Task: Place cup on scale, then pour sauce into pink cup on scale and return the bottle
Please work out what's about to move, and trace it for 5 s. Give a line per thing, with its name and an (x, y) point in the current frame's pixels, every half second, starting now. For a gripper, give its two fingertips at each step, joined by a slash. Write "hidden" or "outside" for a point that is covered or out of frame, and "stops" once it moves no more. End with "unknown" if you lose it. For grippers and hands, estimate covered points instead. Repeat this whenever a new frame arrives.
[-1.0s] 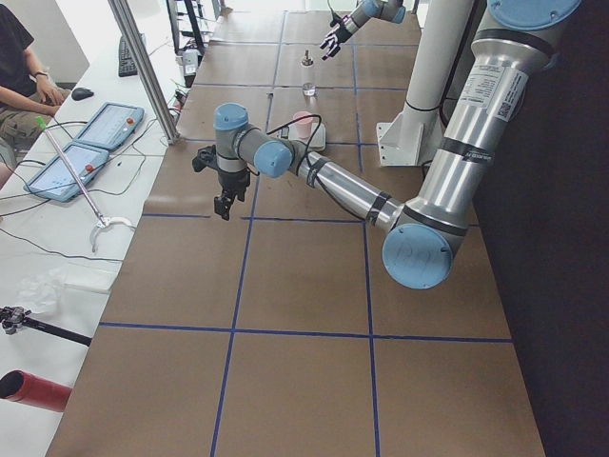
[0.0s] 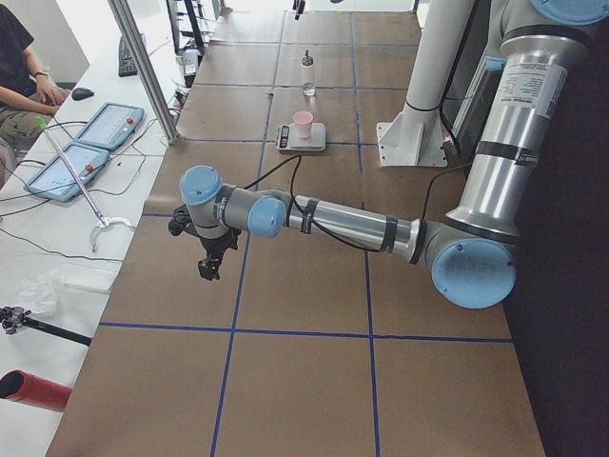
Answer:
robot's left gripper: (217, 273)/(234, 247) (230, 294)/(245, 265) (237, 311)/(248, 280) (241, 331)/(248, 297) (257, 340)/(265, 304) (254, 343)/(262, 307) (255, 332)/(262, 297) stops
robot's right gripper: (299, 23)/(296, 14) (300, 12)/(297, 4) (307, 16)/(305, 9) (307, 16)/(305, 9) (307, 16)/(304, 9) (303, 14)/(300, 6) (303, 13)/(301, 5) (305, 11)/(303, 4) stops

